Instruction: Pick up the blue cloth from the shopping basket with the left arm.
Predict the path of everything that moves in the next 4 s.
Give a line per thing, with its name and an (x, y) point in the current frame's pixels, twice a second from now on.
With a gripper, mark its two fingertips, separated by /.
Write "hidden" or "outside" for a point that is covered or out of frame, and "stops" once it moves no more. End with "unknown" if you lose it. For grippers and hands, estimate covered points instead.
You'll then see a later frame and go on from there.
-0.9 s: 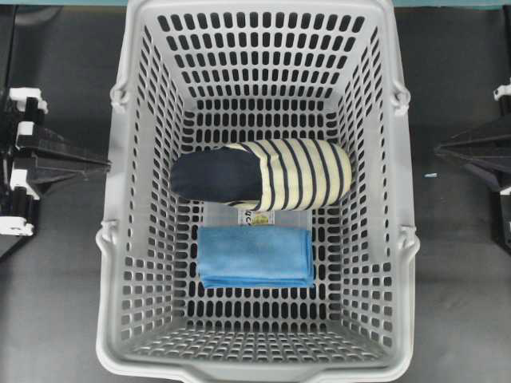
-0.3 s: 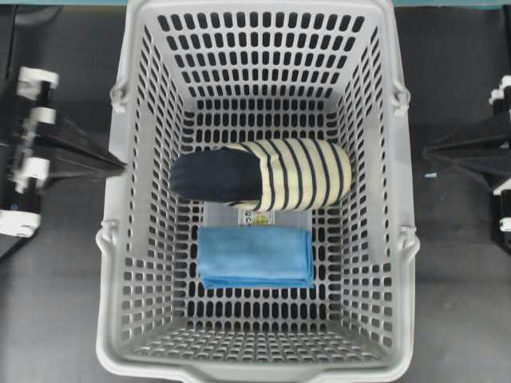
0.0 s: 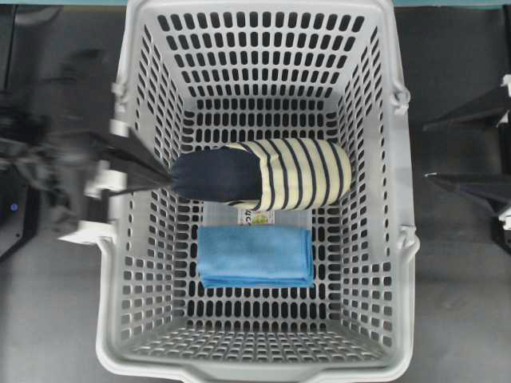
blue cloth: (255, 256) (255, 256) (255, 256) (254, 258) (256, 258) (255, 225) (260, 222) (233, 226) (232, 219)
robot's left gripper: (195, 174)/(195, 182) (260, 196)/(256, 260) (290, 234)/(284, 293) (286, 246)/(282, 290) (295, 255)/(294, 265) (292, 227)/(291, 239) (296, 226)/(295, 239) (251, 222)/(250, 234) (233, 211)/(232, 222)
robot's right gripper: (448, 181)/(446, 114) (464, 176)/(461, 108) (466, 177)/(463, 109) (466, 177)/(463, 111) (471, 176)/(468, 109) stops

